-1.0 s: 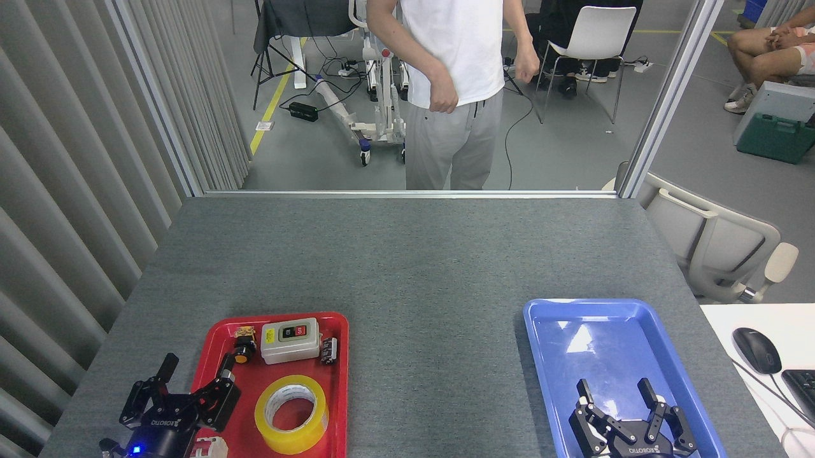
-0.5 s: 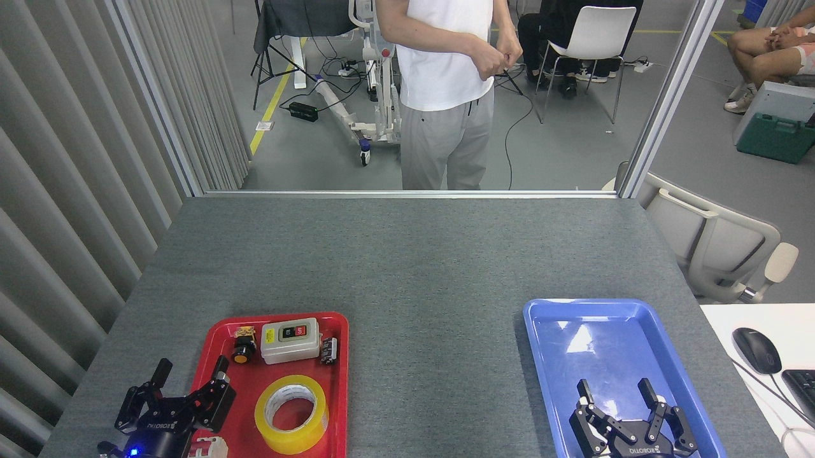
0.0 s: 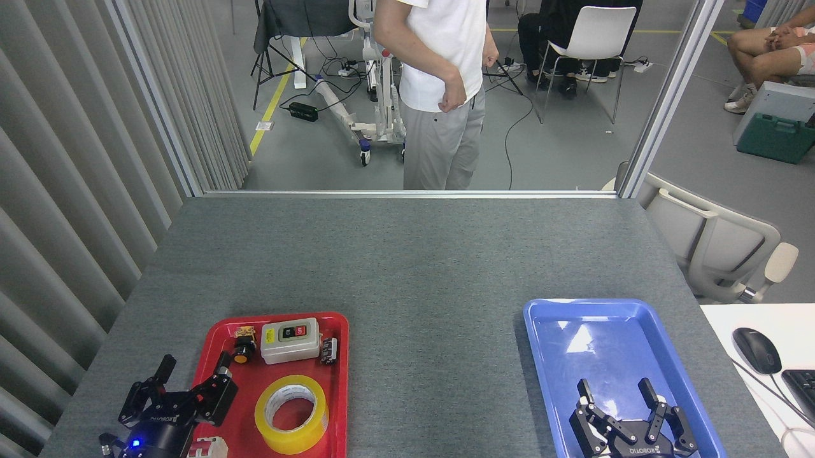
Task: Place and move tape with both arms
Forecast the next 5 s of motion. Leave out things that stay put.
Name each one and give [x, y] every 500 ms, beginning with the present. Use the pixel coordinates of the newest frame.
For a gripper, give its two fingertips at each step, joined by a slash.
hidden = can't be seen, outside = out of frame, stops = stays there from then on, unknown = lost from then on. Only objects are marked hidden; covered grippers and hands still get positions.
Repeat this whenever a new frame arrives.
yellow tape roll: [292, 413] [292, 413] [292, 413] [289, 414] [288, 415] [289, 415] [280, 421] [289, 411] [387, 349] [474, 377] [489, 385]
robot's left gripper: [175, 352]/[226, 350] [229, 352]/[272, 355] [232, 373]/[275, 381] [221, 388]/[264, 402] [231, 386]/[272, 402] [241, 389]/[275, 404] [256, 407]/[268, 414] [273, 402]/[273, 402] [387, 337]/[387, 337] [478, 370]/[478, 370] [486, 376]/[486, 376]
robot's right gripper: [637, 380]/[581, 383] [638, 379]/[581, 382] [638, 379]/[581, 381] [639, 376]/[583, 379] [639, 375]/[583, 378] [639, 376]/[583, 378] [639, 375]/[583, 378] [635, 374]/[579, 379] [626, 374]/[572, 381] [585, 386]/[545, 423] [593, 383]/[552, 425]

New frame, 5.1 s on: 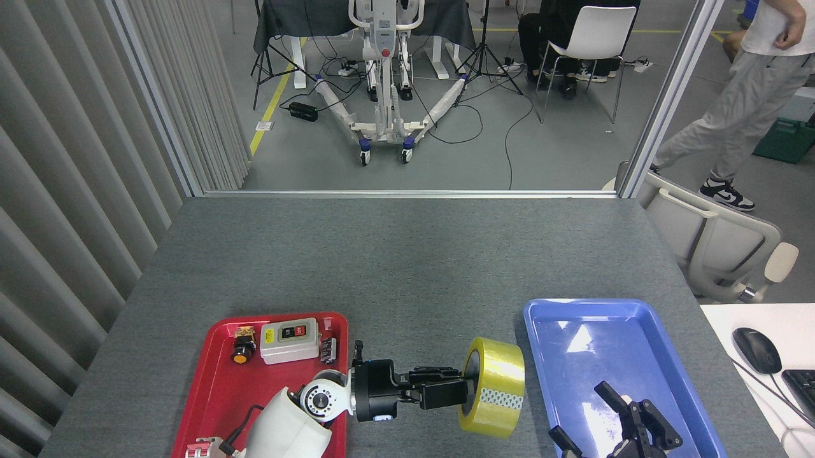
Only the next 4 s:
yellow tape roll: [492, 387] [497, 391] [498, 391] [515, 385] [591, 374] [624, 360] [622, 370] [621, 375] [620, 377]
robot's left gripper: [490, 377]/[490, 377] [495, 382]/[495, 382] [495, 384]/[495, 384] [487, 385]/[495, 392] [460, 368]/[470, 379] [317, 343]/[326, 353] [211, 341]/[249, 335] [207, 330]/[261, 340] [192, 329]/[248, 336]
robot's right gripper: [595, 385]/[553, 428] [554, 403]/[515, 452] [506, 409]/[488, 435] [507, 415]/[507, 415] [588, 387]/[588, 387] [597, 354]/[597, 354] [622, 367]/[579, 375] [634, 346]/[587, 352] [655, 346]/[604, 345]

